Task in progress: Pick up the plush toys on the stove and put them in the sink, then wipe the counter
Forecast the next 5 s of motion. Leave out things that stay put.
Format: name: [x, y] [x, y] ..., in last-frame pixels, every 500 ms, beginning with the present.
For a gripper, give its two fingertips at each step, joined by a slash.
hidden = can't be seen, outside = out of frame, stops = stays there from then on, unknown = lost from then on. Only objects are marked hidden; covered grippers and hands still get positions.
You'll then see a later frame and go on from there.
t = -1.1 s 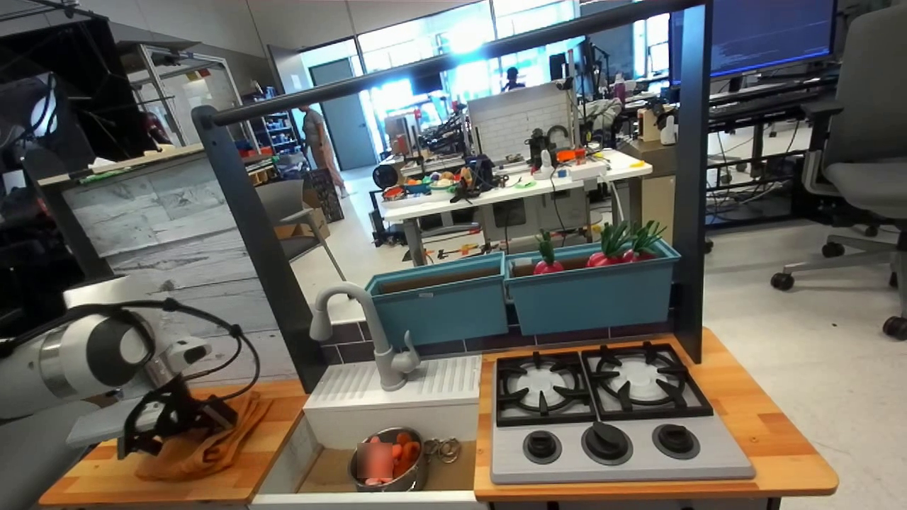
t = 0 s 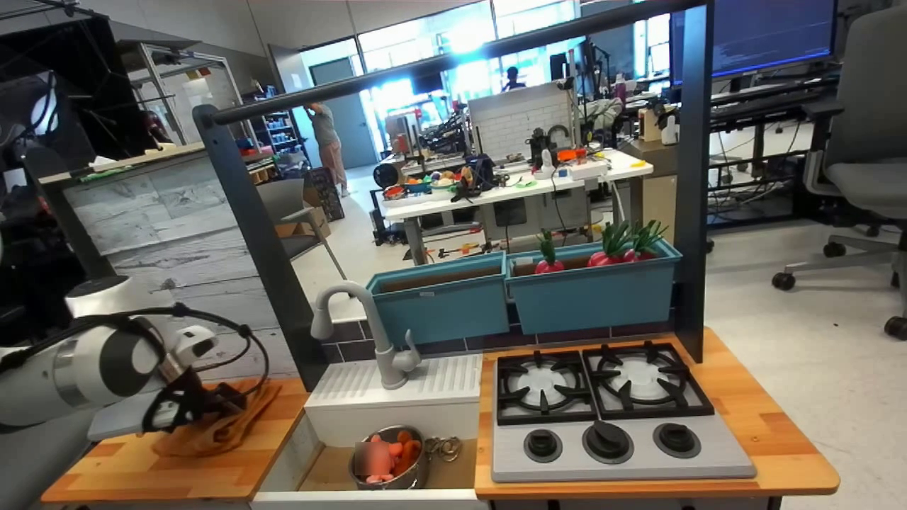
orange cloth: [218, 421] [251, 418] [171, 438] [152, 441] [152, 447] [153, 453] [157, 456] [182, 444] [208, 432] [215, 426] [161, 442]
gripper: [229, 430]/[181, 442] [274, 426]/[228, 434] [177, 447]/[122, 462] [169, 452]/[114, 467] [251, 450]/[204, 453] [244, 454]/[195, 459] [157, 470]/[100, 484] [191, 439]/[141, 450] [258, 426]/[213, 432] [224, 436]/[175, 449] [174, 453]/[120, 470]

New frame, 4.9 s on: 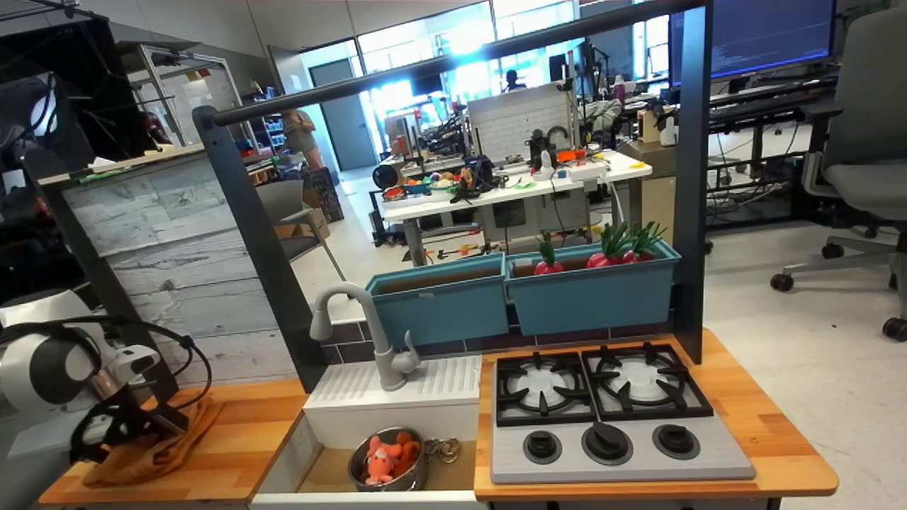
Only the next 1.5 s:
orange cloth: [154, 442] [205, 444] [218, 443] [211, 442]
gripper: [171, 453]/[117, 471] [221, 455]/[172, 462] [234, 456]/[184, 462] [178, 403]/[120, 418]

